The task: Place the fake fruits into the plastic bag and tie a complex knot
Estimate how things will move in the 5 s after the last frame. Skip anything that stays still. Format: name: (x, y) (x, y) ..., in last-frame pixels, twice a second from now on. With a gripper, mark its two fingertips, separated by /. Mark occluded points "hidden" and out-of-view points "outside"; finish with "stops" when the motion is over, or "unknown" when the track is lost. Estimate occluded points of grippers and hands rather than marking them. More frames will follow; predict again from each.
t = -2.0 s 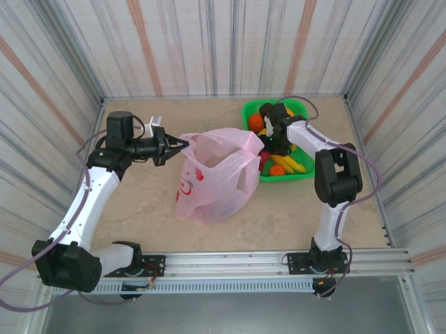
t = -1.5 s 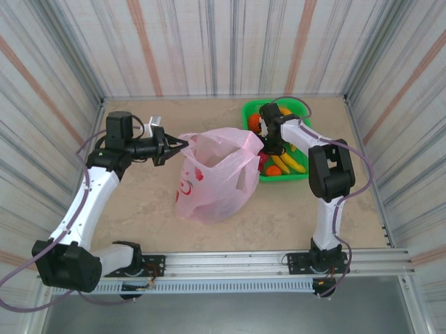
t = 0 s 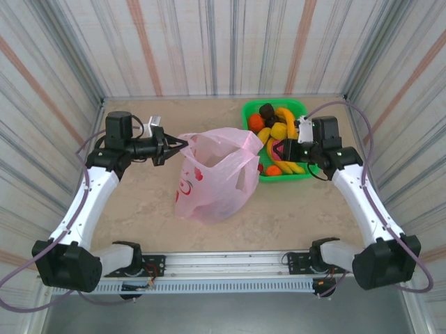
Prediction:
pink plastic bag: (219, 173) (219, 173) (217, 173) (214, 173) (209, 173) (209, 174) (209, 175) stops
pinkish-red fake fruit: (278, 150) (273, 163) (259, 175) (241, 175) (220, 169) (223, 175) (226, 180) (228, 182) stops
robot's right gripper: (274, 148)/(287, 149) (273, 162)/(283, 162) (251, 174)/(260, 171) (232, 174)/(241, 169) (212, 172)/(220, 166) (200, 172)/(211, 164) (201, 172)/(214, 163) (206, 170)/(220, 161) (228, 178)/(242, 169) (251, 177)/(271, 171) (265, 170)/(287, 169)

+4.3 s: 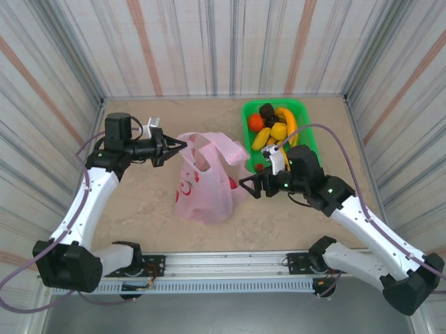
small orange fake tangerine: hidden (273, 171) (273, 171) (273, 171) (273, 171) (273, 171) (273, 171) (274, 171) (275, 168) (276, 165) (277, 162)
small red fake fruit with stem: (259, 168) (259, 168) (259, 168) (259, 168) (259, 168) (259, 168) (259, 168) (259, 167) (259, 164) (260, 159) (262, 155)
robot's right gripper: (241, 182)/(259, 173) (263, 171)/(285, 169) (265, 167)/(289, 166) (264, 171)/(287, 169) (264, 173)/(283, 172) (264, 177)/(281, 176) (266, 176)/(280, 175) (266, 176)/(279, 174) (265, 174)/(279, 173) (266, 167)/(280, 166) (269, 161)/(284, 160)

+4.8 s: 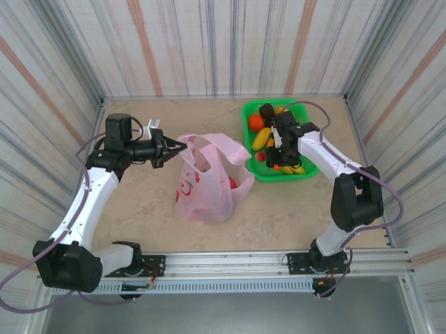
small orange fake tangerine: (276, 163) (279, 162) (282, 162) (286, 165) (289, 168) (288, 170) (289, 172) (292, 170) (294, 157) (288, 157) (273, 169)
small red fake fruit with stem: (261, 157) (265, 154) (269, 152) (272, 156) (276, 158) (267, 164) (263, 169) stops
robot's right gripper: (268, 165)/(282, 163) (271, 159)/(286, 158) (277, 162)/(292, 162) (277, 166)/(291, 167) (281, 165)/(297, 168) (281, 165)/(296, 169) (279, 174)/(295, 176) (283, 174)/(296, 175) (286, 153)/(300, 155) (283, 154)/(295, 153) (265, 173)/(275, 169)

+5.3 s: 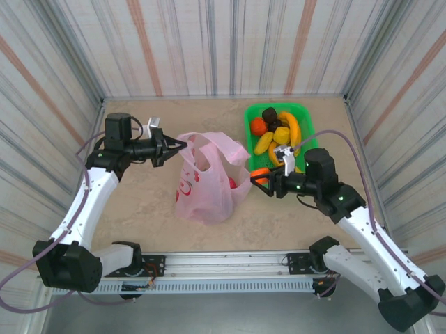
pinkish-red fake fruit: (230, 183) (230, 183) (230, 183) (229, 181) (227, 179) (226, 176) stops
small orange fake tangerine: (261, 176) (248, 175) (235, 174) (232, 169) (224, 165) hidden hidden hidden (204, 163) stops
robot's right gripper: (252, 180)/(260, 174) (231, 180)/(238, 174) (227, 173)/(237, 168) (225, 166)/(236, 160) (218, 163)/(228, 158) (209, 163)/(220, 157) (209, 165)/(222, 159) (211, 164)/(224, 157) (231, 173)/(247, 161) (258, 177)/(269, 159) (253, 155)/(257, 131)

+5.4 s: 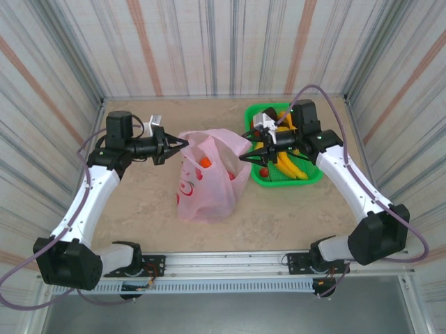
pink plastic bag: (212, 173) (213, 171) (214, 168) (216, 165) (218, 164) (218, 164) (218, 164) (217, 164) (219, 159) (222, 146) (224, 148)
pinkish-red fake fruit: (228, 175) (225, 176) (222, 177) (219, 178) (215, 178) (214, 178) (216, 176) (215, 175) (218, 175) (225, 173) (225, 175)
robot's left gripper: (187, 144)/(187, 144) (186, 144)/(187, 142) (172, 132)/(174, 126) (168, 134)/(172, 131) (214, 165)/(224, 167) (226, 159)/(239, 163) (239, 154)/(250, 157) (244, 157)/(250, 159) (237, 147)/(237, 147) (202, 107)/(202, 107) (204, 111)/(204, 111)
robot's right gripper: (240, 158)/(240, 140) (237, 146)/(237, 146) (235, 118)/(235, 118) (241, 100)/(241, 100) (244, 98)/(244, 98) (243, 100)/(243, 100) (244, 104)/(244, 104) (244, 105)/(244, 105) (248, 103)/(248, 103) (256, 85)/(256, 85) (258, 90)/(258, 90)

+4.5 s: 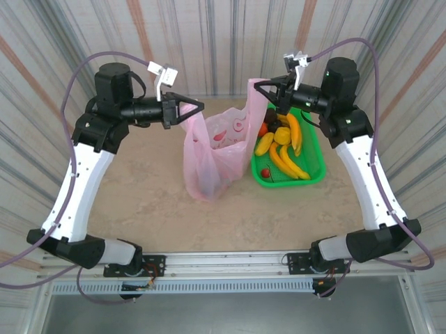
pink plastic bag: (222, 146) (224, 148) (224, 157) (226, 154) (226, 154) (223, 155) (208, 154) (214, 144) (215, 149) (215, 153) (212, 152)
pinkish-red fake fruit: (225, 173) (225, 175) (224, 180) (225, 180) (225, 180) (226, 181) (229, 179) (235, 165) (236, 175) (237, 182) (236, 181)
small orange fake tangerine: hidden hidden hidden hidden hidden hidden (242, 184) (244, 170) (247, 182) (249, 191) (248, 189)
robot's left gripper: (202, 107)/(202, 107) (204, 111)/(204, 111) (172, 91)/(178, 94) (158, 123)/(169, 131) (196, 154)/(215, 169) (192, 151)/(193, 151) (147, 113)/(147, 113) (158, 110)/(158, 110) (168, 115)/(168, 115) stops
robot's right gripper: (256, 85)/(256, 85) (258, 90)/(258, 90) (258, 87)/(258, 87) (257, 85)/(257, 85) (257, 86)/(257, 86) (259, 87)/(259, 87) (265, 84)/(265, 84) (269, 98)/(269, 98) (267, 100)/(267, 100) (274, 95)/(277, 95) (256, 125)/(260, 120)

